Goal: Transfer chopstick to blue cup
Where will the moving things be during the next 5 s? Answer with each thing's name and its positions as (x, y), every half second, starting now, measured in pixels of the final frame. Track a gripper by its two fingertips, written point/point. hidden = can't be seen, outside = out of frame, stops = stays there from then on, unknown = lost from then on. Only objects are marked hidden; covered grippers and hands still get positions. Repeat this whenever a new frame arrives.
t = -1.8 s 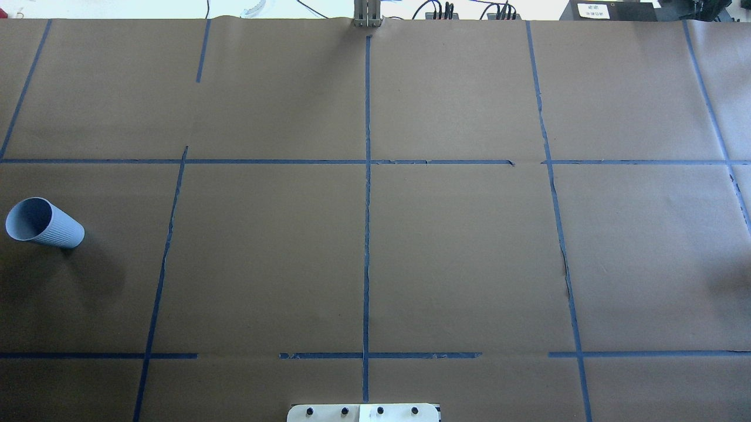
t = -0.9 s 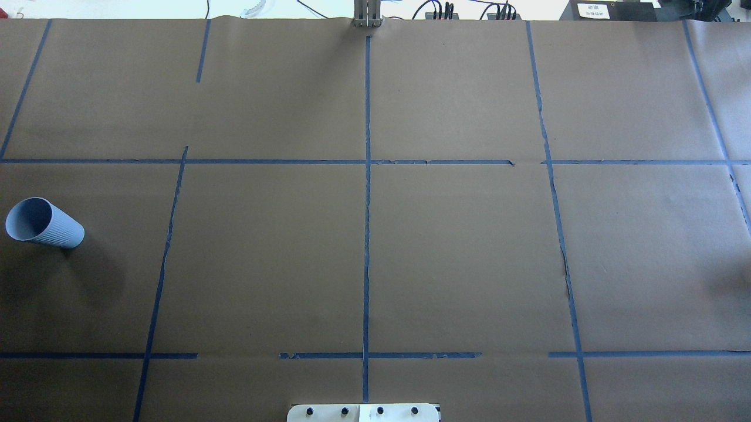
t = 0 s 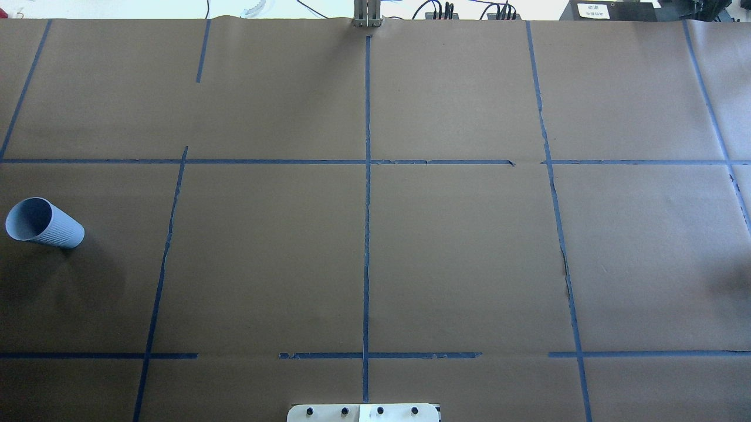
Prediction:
blue cup: (45, 223) (45, 223) (45, 223) (56, 213) (206, 193) (315, 204) (356, 222) (362, 232) (360, 229) stops
robot's left gripper: outside outside/(21, 219) outside/(28, 226) (27, 219)/(29, 220) (174, 187)/(176, 186) (315, 214)/(318, 213) (338, 231)/(340, 230) (342, 242)/(346, 241) (332, 236)/(364, 229) (317, 213)/(363, 198) (314, 208)/(361, 192)

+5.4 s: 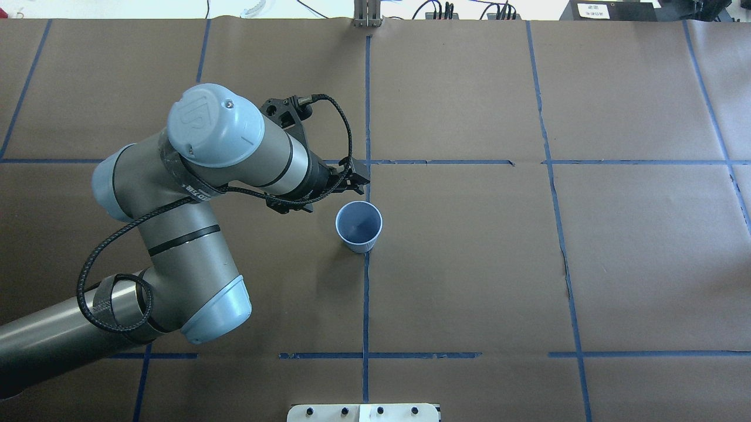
pink chopstick: hidden hidden hidden hidden hidden hidden hidden (724, 107) (573, 133) (408, 161) (383, 195)
robot's left gripper: (313, 207)/(360, 190) (311, 207)/(357, 190) (310, 206)/(356, 190) (309, 205)/(355, 189) (306, 199)/(352, 182) (305, 197)/(351, 180) (303, 193)/(349, 176) (294, 178)/(339, 160) (271, 147)/(316, 128) (262, 141)/(307, 123) (264, 139)/(307, 121)
robot's right gripper: outside outside outside outside outside outside outside outside (586, 59)/(589, 62) (434, 108)/(438, 110) (401, 149)/(406, 150)

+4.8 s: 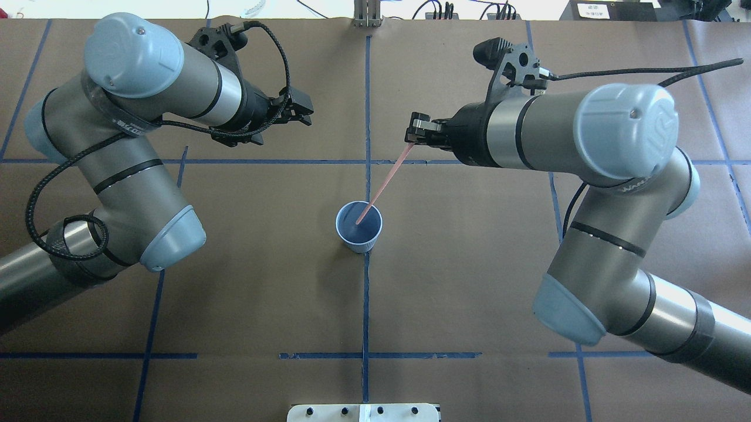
pink chopstick: (385, 183) (381, 216) (375, 243) (358, 243) (351, 243) stops
robot's left gripper: (264, 140)/(308, 121) (263, 140)/(306, 122) (256, 137)/(299, 120) (198, 132)/(242, 124) (75, 123)/(118, 128) outside outside outside outside outside outside
robot's right gripper: (409, 136)/(413, 137) (388, 177)/(394, 178) (371, 183)/(410, 186) (461, 152)/(507, 157) (664, 129)/(708, 123) outside outside outside outside outside outside

